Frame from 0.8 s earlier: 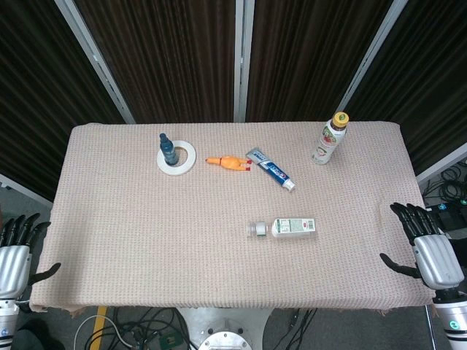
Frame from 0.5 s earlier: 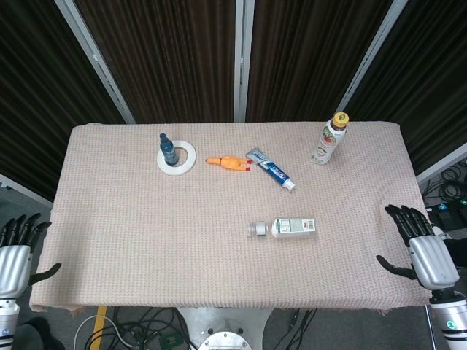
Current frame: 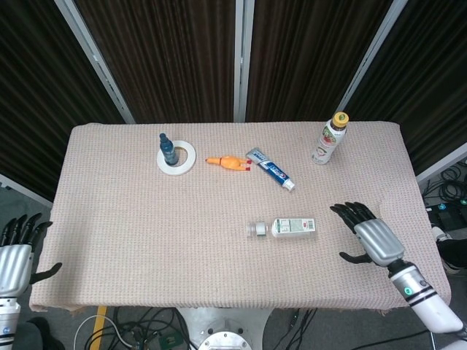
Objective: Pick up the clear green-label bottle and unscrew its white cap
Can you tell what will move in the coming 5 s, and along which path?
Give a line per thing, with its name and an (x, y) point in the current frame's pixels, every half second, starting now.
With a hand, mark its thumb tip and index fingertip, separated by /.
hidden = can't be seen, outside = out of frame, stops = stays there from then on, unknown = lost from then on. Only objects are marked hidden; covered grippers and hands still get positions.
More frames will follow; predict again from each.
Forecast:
clear green-label bottle: (283, 228) (283, 228) (282, 228) (278, 224) (265, 227) (241, 228) (230, 228) stops
white bottle cap: (248, 230) (248, 230) (247, 229) (243, 225) (225, 225) (201, 228) (190, 228) (188, 230) stops
left robot hand: (62, 263)/(53, 222) (61, 264)/(51, 223) (60, 264)/(50, 223) (61, 262)/(53, 221) (107, 244)/(107, 201) (166, 238)/(174, 196) (183, 237)/(193, 196) (188, 239)/(198, 198) stops
right robot hand: (339, 254)/(330, 207) (314, 246)/(302, 208) (293, 240)/(280, 210) (287, 235)/(277, 213) (272, 240)/(263, 216) (249, 241)/(239, 217) (239, 241)/(229, 216) stops

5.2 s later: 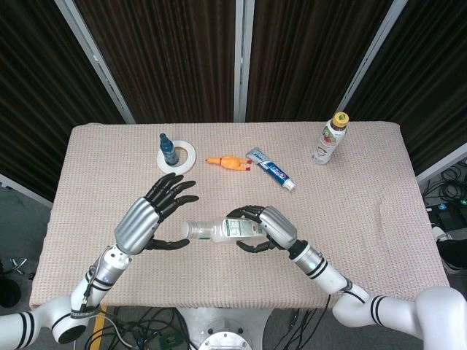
clear green-label bottle: (226, 229) (227, 228) (227, 228) (227, 229) (227, 229) (228, 227) (247, 222) (262, 218) stops
white bottle cap: (186, 230) (187, 229) (187, 229) (187, 229) (187, 229) (185, 228) (165, 217) (151, 226) (158, 227) stops
left robot hand: (189, 241)/(198, 198) (187, 242)/(196, 210) (186, 238)/(195, 217) (188, 238)/(194, 220) (188, 238)/(193, 222) (187, 238)/(193, 221) (165, 226)/(170, 209) (148, 233)/(154, 214) (142, 229)/(150, 192) (94, 233)/(89, 192) (58, 245)/(45, 203)
right robot hand: (236, 242)/(226, 217) (238, 241)/(227, 216) (237, 241)/(227, 216) (237, 241)/(227, 216) (237, 241)/(227, 216) (239, 241)/(229, 215) (257, 236)/(247, 211) (274, 230)/(263, 206) (270, 230)/(259, 209) (298, 225)/(286, 191) (337, 220)/(332, 181)

